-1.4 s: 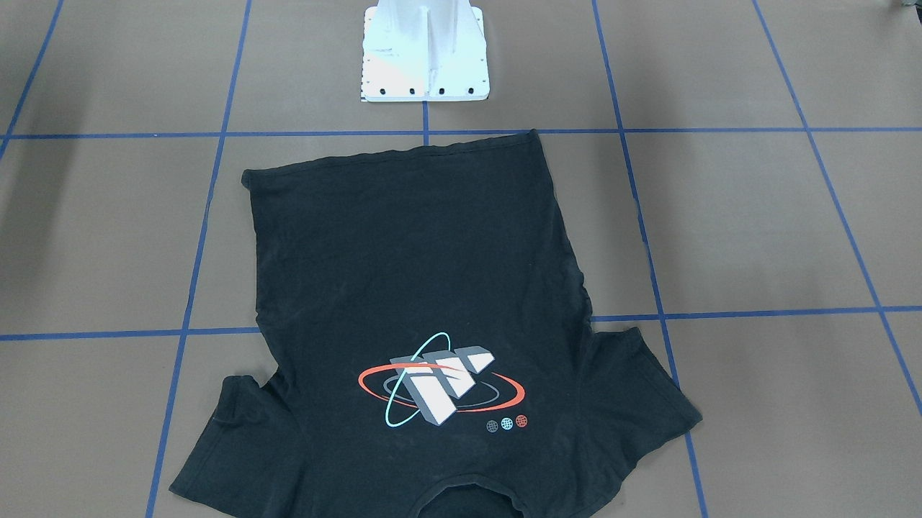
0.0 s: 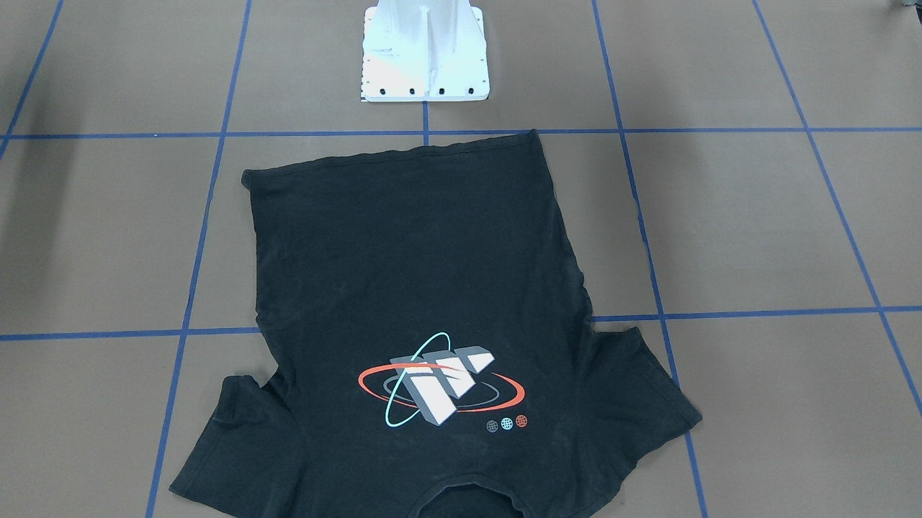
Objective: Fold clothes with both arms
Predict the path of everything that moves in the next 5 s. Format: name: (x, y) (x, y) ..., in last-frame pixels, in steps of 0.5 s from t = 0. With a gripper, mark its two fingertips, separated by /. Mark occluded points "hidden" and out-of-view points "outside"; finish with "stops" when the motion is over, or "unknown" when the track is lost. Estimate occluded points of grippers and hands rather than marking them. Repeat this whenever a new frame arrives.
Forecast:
robot's left gripper: outside outside outside/(918, 234) outside/(857, 265) (903, 302)/(839, 268) (894, 303)/(832, 268) stops
robot's right gripper: outside outside outside outside (83, 425)/(16, 442) (150, 449)/(88, 463) (183, 469)/(125, 481) (188, 475)/(141, 486) (188, 479)/(154, 487) (191, 481)/(161, 488) (189, 482)/(167, 487)

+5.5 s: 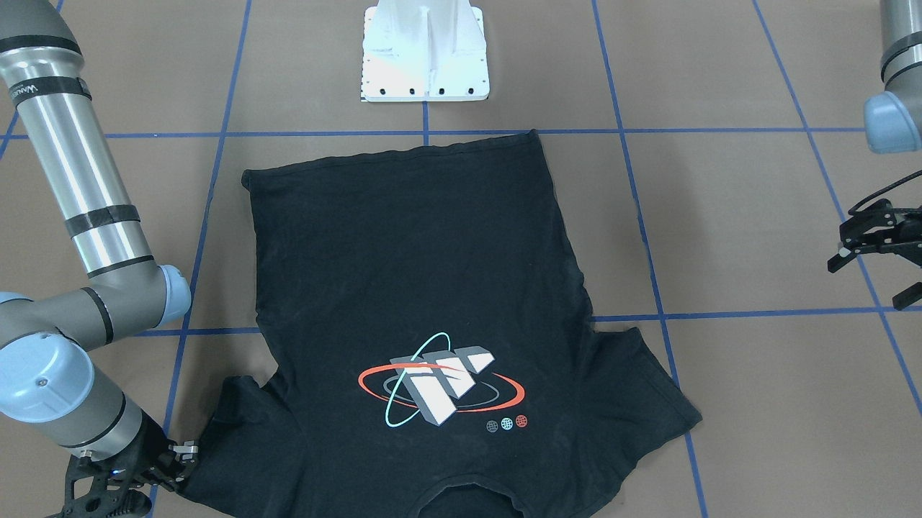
robot's left gripper: (892, 304)/(831, 270) (891, 304)/(830, 269) (891, 308)/(831, 273) (890, 311)/(831, 276) (890, 311)/(830, 276) (890, 310)/(831, 276) (890, 310)/(831, 275) (890, 310)/(830, 275) (890, 310)/(830, 276) (880, 318)/(820, 291) (840, 356)/(780, 341)
robot's right gripper: (182, 484)/(174, 486) (171, 493)/(170, 493) (205, 463)/(205, 463) (281, 448)/(281, 448) (340, 433)/(340, 433) (376, 429)/(376, 429) (393, 427)/(393, 427) (409, 426)/(408, 425) (432, 430)/(386, 423) (400, 433)/(334, 433) (266, 401)/(197, 413)

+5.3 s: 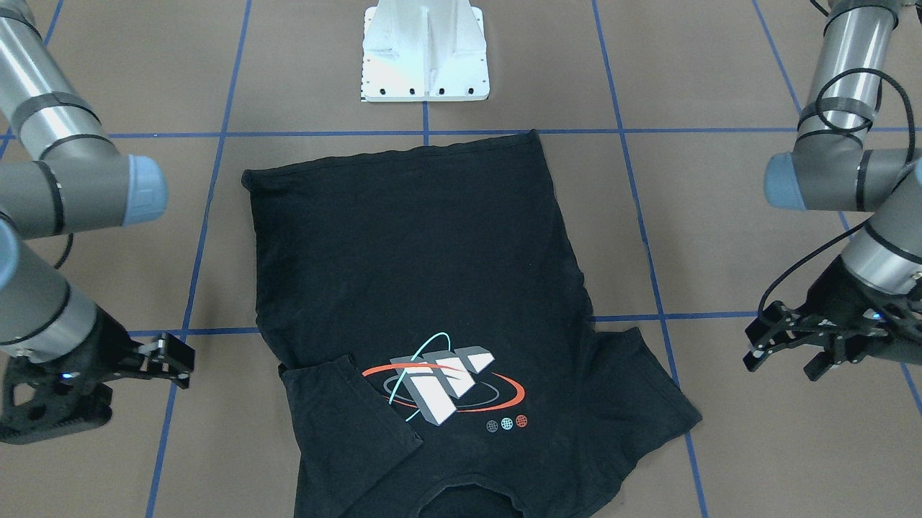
robot's left gripper: (807, 377)/(749, 367) (748, 410)/(695, 405) (721, 420)/(673, 418) (713, 425)/(680, 423) (711, 425)/(682, 423) (708, 425)/(686, 424) (702, 424)/(684, 422) (692, 423)/(688, 422) (680, 425)/(679, 425) (632, 430)/(631, 430) (539, 406)/(538, 406)
robot's right gripper: (187, 383)/(116, 399) (45, 344)/outside (16, 336)/outside (16, 337)/outside (16, 337)/outside (16, 338)/outside (17, 339)/outside (18, 339)/outside (20, 339)/outside stops

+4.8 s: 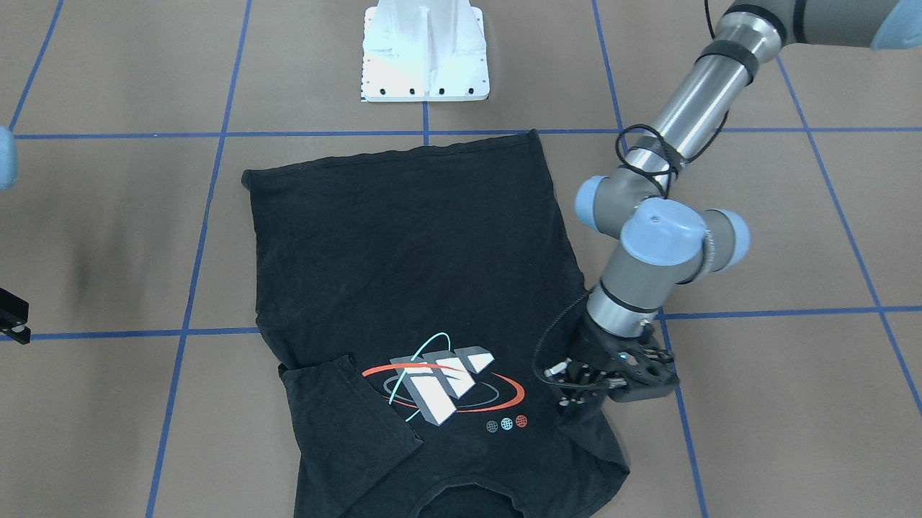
robot's left gripper: (562, 413)/(561, 413) (513, 412)/(512, 412) (512, 422)/(511, 422) (518, 410)/(480, 418) (528, 356)/(475, 354) (525, 266)/(478, 254) (529, 181)/(489, 169) (537, 128)/(497, 125) (541, 124)/(501, 124) (539, 132)/(509, 132) (539, 137)/(515, 138)
robot's right gripper: (25, 338)/outside (27, 338)/outside (30, 338)/outside (44, 339)/outside (92, 318)/(23, 328) (165, 240)/(107, 245) (204, 180)/(153, 183) (208, 152)/(157, 156) stops

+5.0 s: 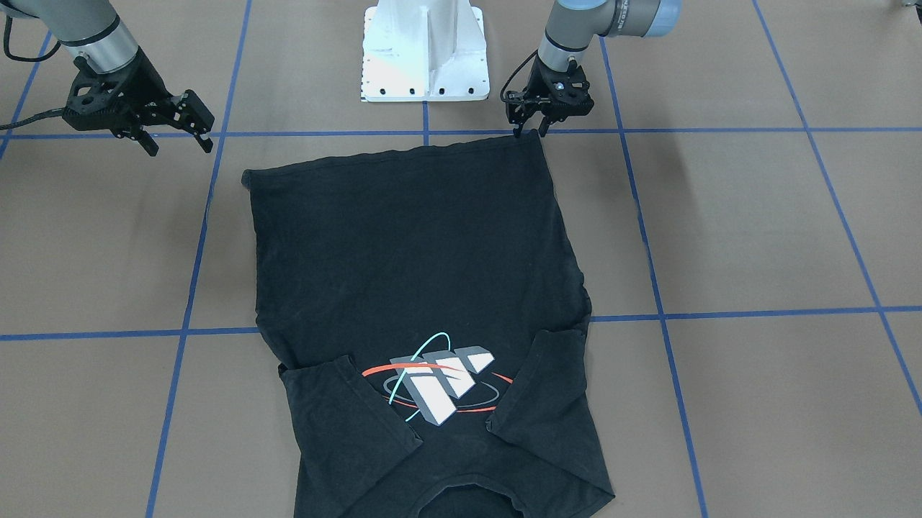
black printed T-shirt: (429, 334) (429, 334) (429, 334) (429, 334) (429, 334) (429, 334) (429, 334) (429, 334) (429, 334) (424, 308) (415, 271)
robot's left gripper: (539, 137)/(515, 138) (531, 140)/(528, 140) (532, 140)/(531, 140) (530, 138)/(530, 138) (529, 135)/(528, 135) (529, 135)/(528, 135) (529, 135)/(529, 135) (529, 135)/(529, 135) (530, 134)/(530, 134) (535, 117)/(534, 117) (544, 76)/(543, 76)
robot's right gripper: (209, 151)/(158, 154) (209, 151)/(158, 154) (215, 157)/(165, 161) (242, 174)/(194, 179) (260, 178)/(217, 184) (265, 173)/(227, 179) (263, 174)/(240, 178) (261, 175)/(242, 179) (250, 177)/(249, 177) (240, 159)/(239, 159) (243, 93)/(242, 93)

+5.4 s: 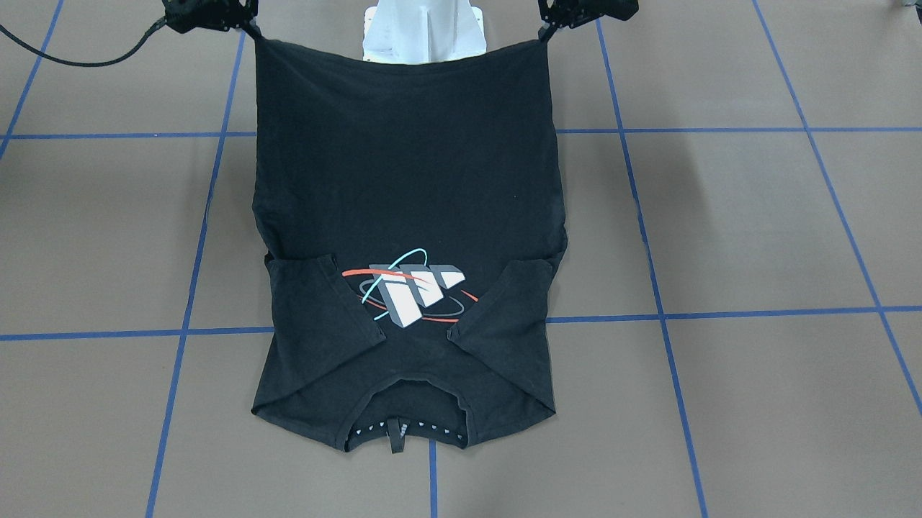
black printed T-shirt: (409, 242) (408, 257) (407, 272) (406, 289) (406, 307) (406, 312) (406, 316) stops
robot's left gripper: (541, 42)/(540, 42) (540, 39)/(540, 39) (524, 108)/(523, 108) (543, 166)/(542, 166) (561, 210)/(561, 210) (575, 268)/(575, 268) (580, 310)/(579, 309) (578, 351)/(578, 351) (583, 364)/(582, 364) stops
robot's right gripper: (258, 36)/(258, 36) (235, 36)/(234, 37) (231, 114)/(230, 115) (226, 181)/(226, 181) (229, 223)/(228, 223) (226, 264)/(225, 264) (237, 307)/(236, 306) (234, 335)/(233, 335) (228, 347)/(227, 347) (228, 358)/(227, 358) (225, 364)/(224, 364)

